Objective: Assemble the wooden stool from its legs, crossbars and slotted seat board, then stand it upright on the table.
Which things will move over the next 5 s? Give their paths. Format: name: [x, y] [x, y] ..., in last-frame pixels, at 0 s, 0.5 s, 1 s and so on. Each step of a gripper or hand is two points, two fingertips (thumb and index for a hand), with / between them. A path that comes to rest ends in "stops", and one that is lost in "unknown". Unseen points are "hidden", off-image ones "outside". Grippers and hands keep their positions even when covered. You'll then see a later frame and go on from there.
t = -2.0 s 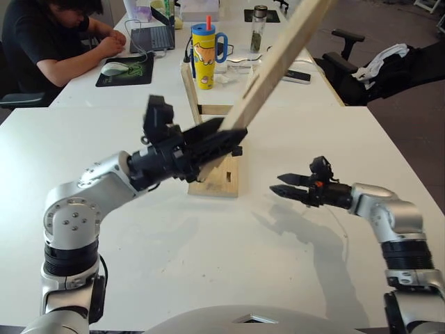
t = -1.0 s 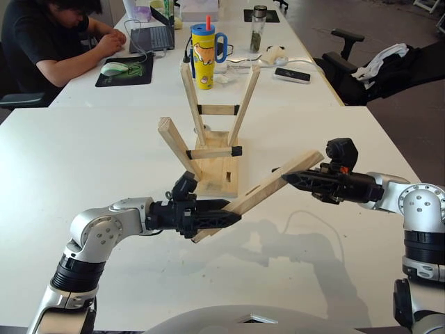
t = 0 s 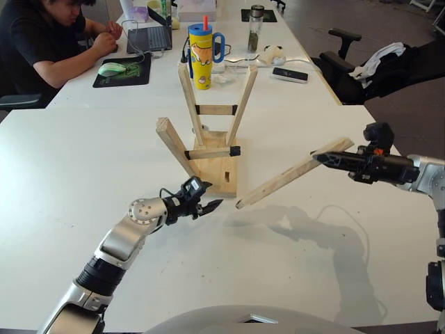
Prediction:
wooden stool leg: [295, 173] [273, 150] [264, 145] [256, 140] [251, 137] [242, 136] [231, 142] [220, 148] stops
wooden stool with slotted seat: [209, 136] [212, 134] [211, 135] [209, 135] [206, 135] [202, 135] [196, 136] [187, 140] stops
left gripper: [223, 200]/[213, 184] [226, 193]/[216, 178] [224, 194]/[215, 178] [222, 195]/[214, 178] [220, 195]/[212, 178] [217, 195]/[210, 178] [209, 195]/[201, 179] [202, 198]/[192, 183] [213, 200]/[203, 184] [206, 158]/[193, 144] [199, 107]/[195, 102]
right gripper: [313, 157]/[310, 153] [282, 138]/[283, 129] [271, 138]/[270, 125] [260, 137]/[257, 122] [252, 134]/[249, 119] [241, 132]/[239, 117] [226, 139]/[225, 123] [213, 144]/[213, 129] [208, 144]/[210, 129] stops
hand on the left: [111, 39]/[116, 45] [113, 36]/[118, 42] [113, 38]/[118, 44] [113, 40]/[118, 46] [112, 42]/[117, 48] [110, 44]/[115, 50] [110, 44]/[115, 50] [111, 48]/[116, 55] [112, 49]/[118, 56] stops
hand on the right: [111, 31]/[117, 37] [113, 30]/[118, 36] [113, 32]/[119, 38] [114, 34]/[120, 41] [112, 37]/[118, 43] [109, 38]/[115, 44] [109, 39]/[115, 45] [111, 46]/[117, 52] [112, 46]/[119, 52] stops

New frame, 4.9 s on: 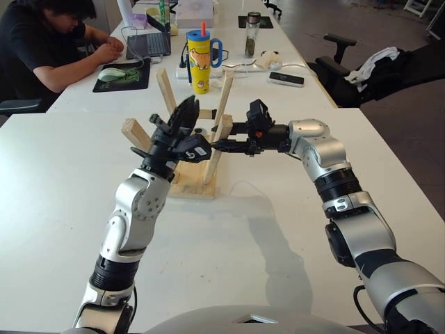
wooden stool leg: [218, 149] [216, 150] [217, 149] [218, 147] [221, 146] [229, 144] [234, 143] stops
wooden stool with slotted seat: [185, 138] [184, 138] [186, 137] [188, 136] [191, 135] [196, 135] [200, 136] stops
left gripper: [198, 99]/[194, 95] [204, 135]/[200, 128] [179, 153]/[175, 148] [154, 171]/[151, 169] [145, 181]/[143, 181] [161, 181]/[159, 180] [177, 177]/[174, 176] [191, 164]/[188, 162] [204, 150]/[201, 148] [215, 135]/[212, 133] [216, 133]/[213, 131]
right gripper: [210, 145]/[211, 129] [207, 145]/[209, 129] [218, 163]/[223, 148] [229, 182]/[237, 167] [235, 189]/[245, 177] [232, 181]/[244, 171] [229, 174]/[242, 167] [229, 176]/[238, 171] [228, 178]/[234, 174] stops
hand on the right: [114, 44]/[120, 50] [114, 42]/[120, 49] [115, 40]/[121, 46] [116, 38]/[122, 44] [116, 36]/[122, 42] stops

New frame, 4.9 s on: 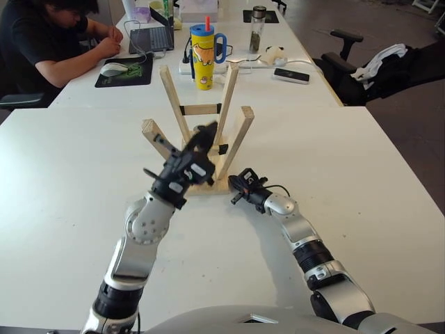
wooden stool leg: [236, 143] [236, 143] [236, 143] [236, 143] [236, 145] [234, 146] [234, 145] [233, 144] [231, 145] [228, 145] [214, 150]
left gripper: [218, 123]/[215, 121] [210, 174]/[208, 173] [207, 173]/[204, 171] [206, 173]/[203, 171] [207, 173]/[204, 172] [205, 174]/[203, 172] [196, 174]/[194, 173] [184, 171]/[181, 170] [166, 157]/[164, 157] [158, 158]/[155, 157] [176, 201]/[175, 198]
right gripper: [228, 177]/[230, 175] [232, 177]/[234, 175] [273, 74]/[277, 72] [218, 46]/[220, 43] outside [211, 89]/[213, 85] [240, 103]/[242, 100] [264, 121]/[266, 119] [243, 143]/[245, 140] [228, 155]/[230, 152] [220, 141]/[222, 138]
hand on the right: [113, 34]/[119, 40] [115, 34]/[121, 40] [116, 35]/[122, 42] [115, 37]/[122, 43] [118, 38]/[124, 44] [120, 44]/[127, 51] [120, 41]/[126, 48] [118, 37]/[124, 44] [116, 35]/[122, 42] stops

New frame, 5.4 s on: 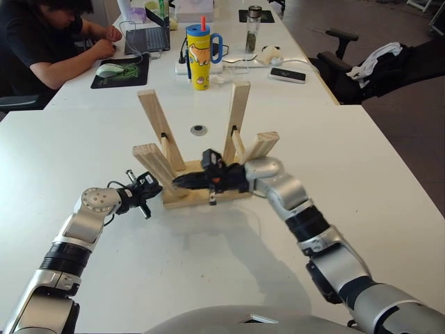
wooden stool leg: [159, 169] [163, 166] [167, 169] [168, 171] [161, 165] [175, 127] [178, 125] [179, 131] [179, 132] [178, 135] [182, 146]
wooden stool with slotted seat: [206, 154] [209, 153] [213, 154] [215, 154] [206, 147] [213, 142] [215, 146] [216, 153] [217, 154] [216, 157] [229, 184]
left gripper: [163, 187]/[161, 185] [165, 196]/[163, 193] [169, 198]/[167, 196] [172, 201]/[170, 199] [172, 204]/[171, 201] [164, 185]/[163, 182] [164, 188]/[160, 179] [166, 198]/[159, 181] [181, 196]/[174, 177] [177, 197]/[172, 184] [165, 198]/[160, 188]
right gripper: [172, 182]/[174, 180] [207, 212]/[209, 209] [236, 199]/[238, 197] [260, 186]/[262, 183] [263, 172]/[265, 169] [264, 163]/[266, 160] [268, 172]/[270, 164] [272, 186]/[275, 171] [259, 184]/[265, 164] [260, 190]/[265, 177] [296, 196]/[300, 184]

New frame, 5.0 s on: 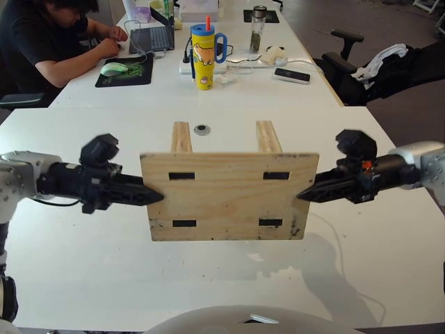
wooden stool leg: [182, 146] hidden hidden hidden hidden hidden [161, 97] stops
wooden stool with slotted seat: [229, 184] [229, 160] [225, 157] [225, 157] [224, 152] [209, 132] [183, 106] [181, 102] stops
left gripper: [165, 198]/[160, 188] [168, 142]/[163, 151] [130, 94]/[143, 117] [147, 238]/[150, 224] [199, 244]/[200, 236] [214, 190]/[212, 186] [205, 134]/[203, 131] [185, 159]/[183, 157] [183, 147]/[181, 146] [188, 129]/[186, 128] [195, 124]/[193, 123]
right gripper: [296, 196]/[300, 184] [290, 134]/[293, 143] [313, 107]/[293, 136] [294, 240]/[292, 229] [266, 240]/[264, 233] [241, 187]/[242, 184] [223, 139]/[225, 136] [244, 152]/[246, 150] [253, 149]/[256, 148] [256, 141]/[259, 140] [259, 137]/[262, 135]
hand on the left: [115, 42]/[120, 49] [113, 45]/[118, 51] [114, 42]/[119, 49] [115, 43]/[120, 49] [114, 43]/[119, 49] [114, 43]/[119, 49] [116, 42]/[121, 48] [113, 43]/[118, 50] [114, 43]/[118, 49] [114, 50]/[120, 53] [113, 70]/[122, 66]

